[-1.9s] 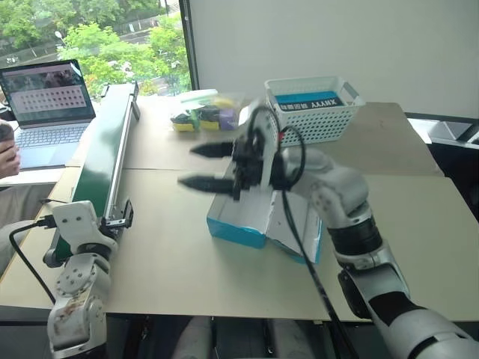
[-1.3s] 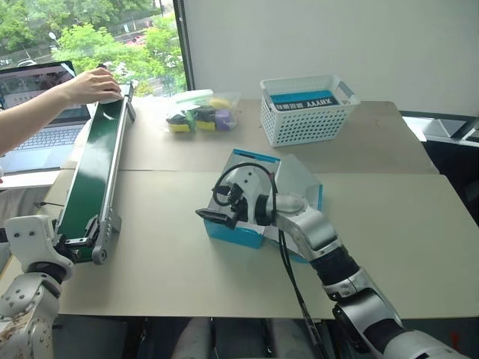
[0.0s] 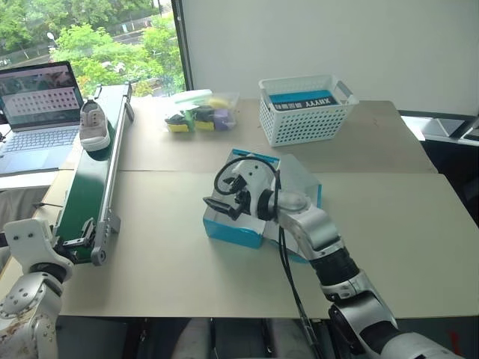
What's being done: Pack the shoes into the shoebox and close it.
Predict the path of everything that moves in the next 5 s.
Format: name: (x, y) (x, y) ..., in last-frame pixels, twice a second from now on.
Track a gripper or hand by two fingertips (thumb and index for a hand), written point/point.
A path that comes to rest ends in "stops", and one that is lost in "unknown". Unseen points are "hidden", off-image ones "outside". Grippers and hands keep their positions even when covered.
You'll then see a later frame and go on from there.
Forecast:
grey sneaker with white sole: (94, 126) (88, 147) (81, 171) (75, 197) (78, 196) (140, 153) (199, 153) (203, 153) (203, 152) (210, 143) (237, 145)
left gripper: (44, 223)/(91, 218) (43, 223)/(89, 218) (46, 224)/(93, 219) (52, 223)/(96, 221) (60, 218)/(95, 217) (123, 187)/(157, 183) (178, 188)/(208, 185) (182, 188)/(213, 187) (182, 187)/(214, 187) (191, 190)/(225, 199) (189, 201)/(216, 219)
right gripper: (203, 199)/(223, 181) (204, 200)/(224, 182) (205, 200)/(225, 182) (206, 199)/(225, 181) (206, 197)/(226, 179) (206, 167)/(218, 165) (213, 156)/(225, 176) (215, 153)/(224, 169) (215, 153)/(222, 163) (222, 147)/(227, 154) (247, 146)/(250, 156)
human hand: outside outside (1, 160)/(2, 172) (12, 156)/(16, 171) (5, 162)/(10, 177) (13, 157)/(17, 170) (7, 162)/(11, 174) stops

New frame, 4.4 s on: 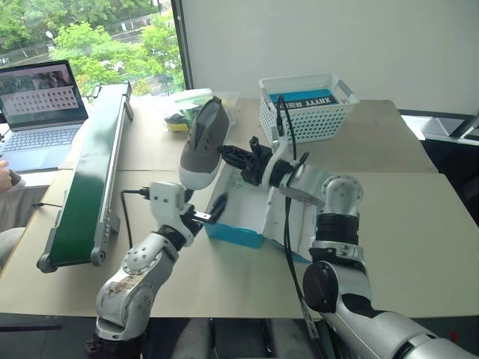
grey sneaker with white sole: (204, 144) (233, 138) (253, 173) (263, 190) (260, 193) stops
grey sneaker with white sole: (10, 179) (10, 179) (10, 179) (10, 180) (7, 181) (6, 180) (37, 93) (106, 99) (102, 114) (96, 133) (91, 152)
left gripper: (192, 188)/(226, 194) (190, 201)/(219, 218) (182, 198)/(208, 222) (175, 193)/(201, 217) (163, 183)/(193, 201) (142, 169)/(177, 176) (94, 196)/(136, 195) (76, 206)/(122, 206) (64, 208)/(111, 208) (58, 211)/(107, 211) (51, 215)/(98, 215)
right gripper: (217, 149)/(222, 155) (242, 142)/(246, 152) (263, 161)/(263, 175) (270, 163)/(270, 175) (260, 146)/(261, 148) (231, 138)/(250, 132) (216, 211)/(224, 188) (203, 219)/(216, 191) (205, 218)/(218, 190) (202, 215)/(218, 188) (201, 214)/(217, 188)
human hand: (7, 162)/(11, 174) (7, 162)/(10, 174) (7, 161)/(11, 174) (5, 165)/(9, 176) (3, 170)/(5, 181) (1, 174)/(2, 183) (9, 85)/(34, 85) (91, 90)/(100, 76) (31, 184)/(39, 176) (7, 221)/(16, 215) outside

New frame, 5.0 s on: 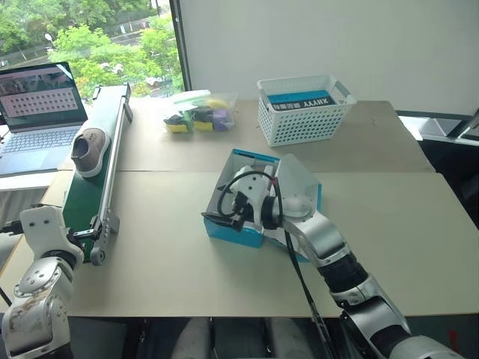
grey sneaker with white sole: (91, 152) (85, 175) (76, 203) (75, 200) (134, 151) (215, 156) (219, 162) (227, 177) (235, 193) stops
left gripper: (51, 215)/(98, 215) (51, 218)/(97, 219) (55, 221)/(98, 222) (60, 215)/(90, 212) (116, 177)/(145, 172) (189, 183)/(219, 179) (191, 185)/(219, 186) (191, 187)/(218, 201) (192, 189)/(216, 216) (190, 191)/(216, 215) (183, 194)/(207, 218)
right gripper: (201, 214)/(217, 188) (203, 208)/(221, 183) (204, 203)/(222, 179) (206, 194)/(225, 171) (202, 165)/(223, 166) (204, 152)/(216, 165) (218, 158)/(222, 165) (223, 174)/(228, 180) (228, 190)/(234, 194) (229, 176)/(237, 172) (254, 221)/(264, 214)

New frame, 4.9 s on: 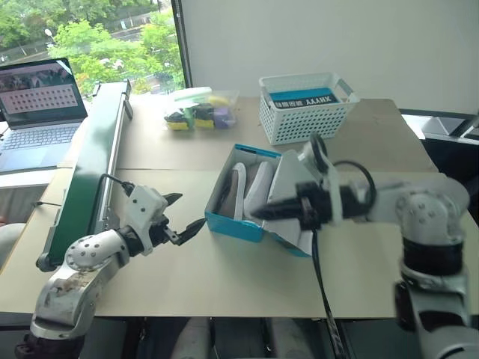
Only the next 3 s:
grey sneaker with white sole: (232, 192) (232, 192) (245, 192) (245, 190) hidden hidden hidden
blue shoebox with hinged lid: (263, 198) (263, 198) (279, 192) (279, 176) (253, 185) (254, 187) (253, 188)
left gripper: (183, 194)/(207, 218) (184, 191)/(207, 217) (189, 190)/(211, 216) (191, 189)/(213, 214) (189, 189)/(212, 214) (186, 192)/(210, 215) (177, 186)/(204, 207)
right gripper: (251, 214)/(262, 209) (266, 247)/(272, 233) (299, 236)/(304, 228) (314, 209)/(320, 200) (229, 184)/(243, 184) (235, 187)/(232, 170) (236, 182)/(232, 169)
human hand: (1, 224)/(6, 218) (1, 224)/(4, 218) (11, 215)/(15, 218) (3, 225)/(6, 223) outside outside (1, 229)/(5, 225)

